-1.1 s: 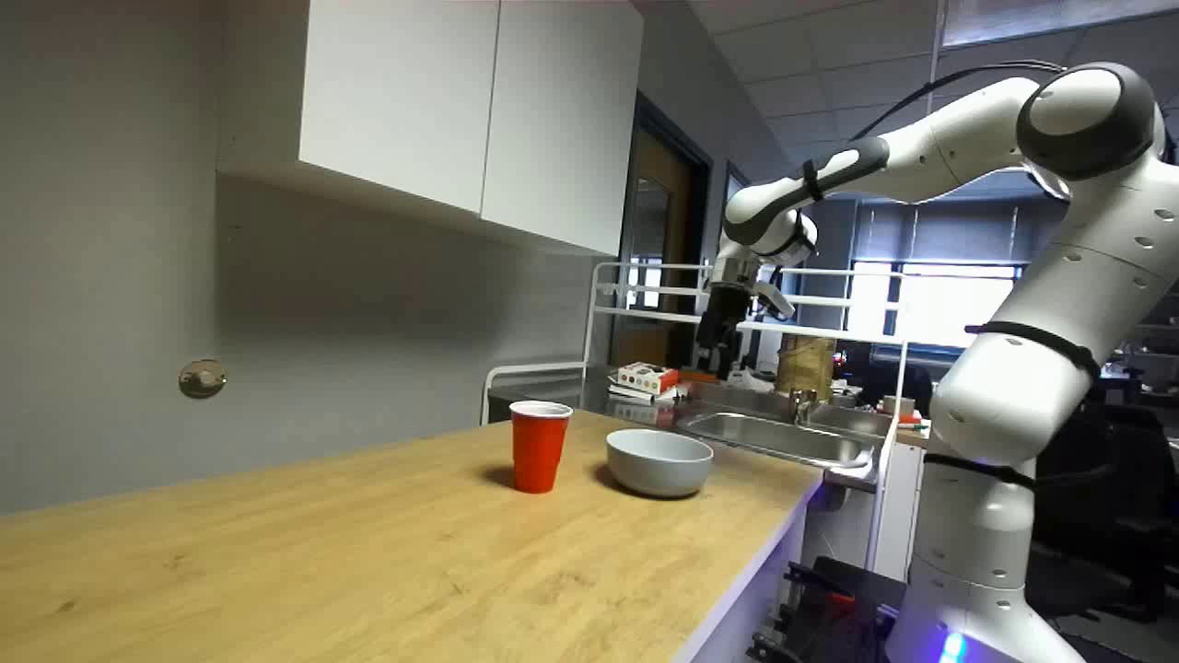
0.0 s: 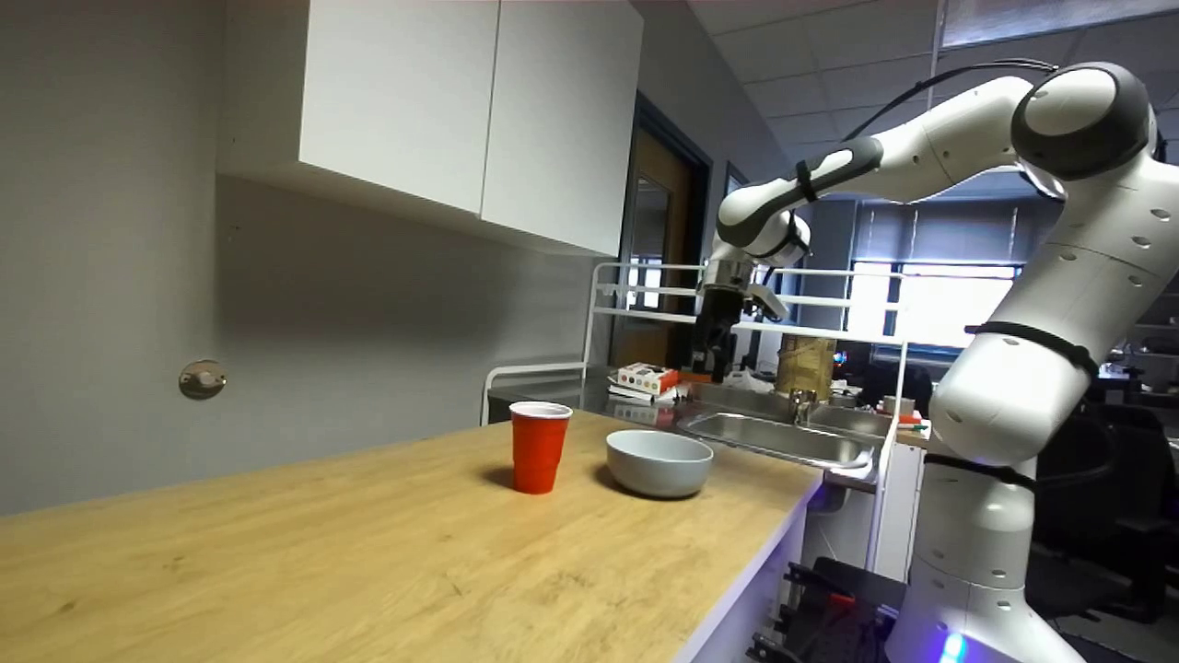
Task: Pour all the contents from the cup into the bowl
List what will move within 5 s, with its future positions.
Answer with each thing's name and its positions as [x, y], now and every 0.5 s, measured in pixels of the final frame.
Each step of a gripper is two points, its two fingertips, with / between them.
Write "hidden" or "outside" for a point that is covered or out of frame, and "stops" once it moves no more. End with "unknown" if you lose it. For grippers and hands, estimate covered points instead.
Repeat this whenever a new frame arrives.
red plastic cup: [538, 446] [538, 446] [538, 446] [538, 446] [538, 446] [538, 446] [538, 446] [539, 447] [562, 434] [601, 408] [619, 397]
gripper: [715, 382]/[698, 374] [687, 392]/[668, 388] [651, 388]/[637, 388] [610, 388]/[598, 391] [570, 408]/[557, 414] [546, 405]/[532, 415] [538, 427]/[523, 437] [534, 455]/[527, 462] [549, 439]/[548, 439] [602, 406]/[602, 406] [615, 392]/[615, 392]

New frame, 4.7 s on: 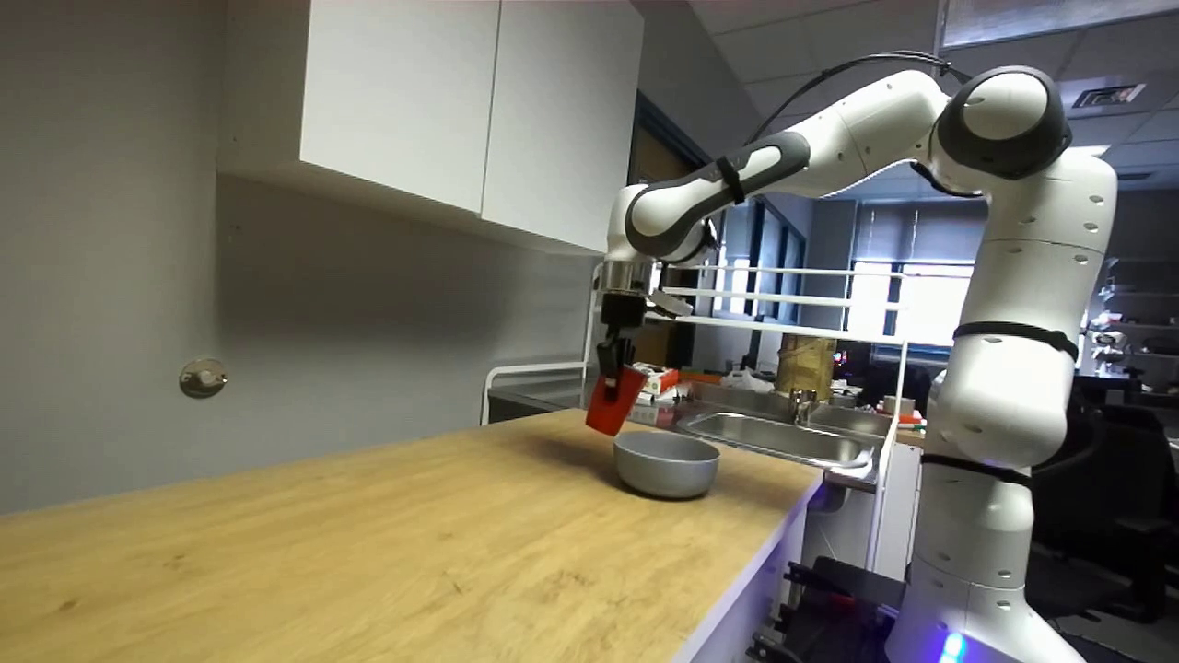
red plastic cup: [613, 400] [624, 394] [644, 393] [666, 393] [682, 391] [682, 383] [680, 366] [671, 364] [673, 359] stops
gripper: [612, 398]/[611, 398] [617, 391]/[617, 391] [636, 392]/[636, 391] [667, 387]/[667, 386] [688, 379]/[688, 378] [687, 369]/[687, 368] [685, 346]/[685, 344] [671, 341]/[671, 341] [669, 335]/[669, 334] [677, 326]/[677, 326] [679, 326]/[679, 325]

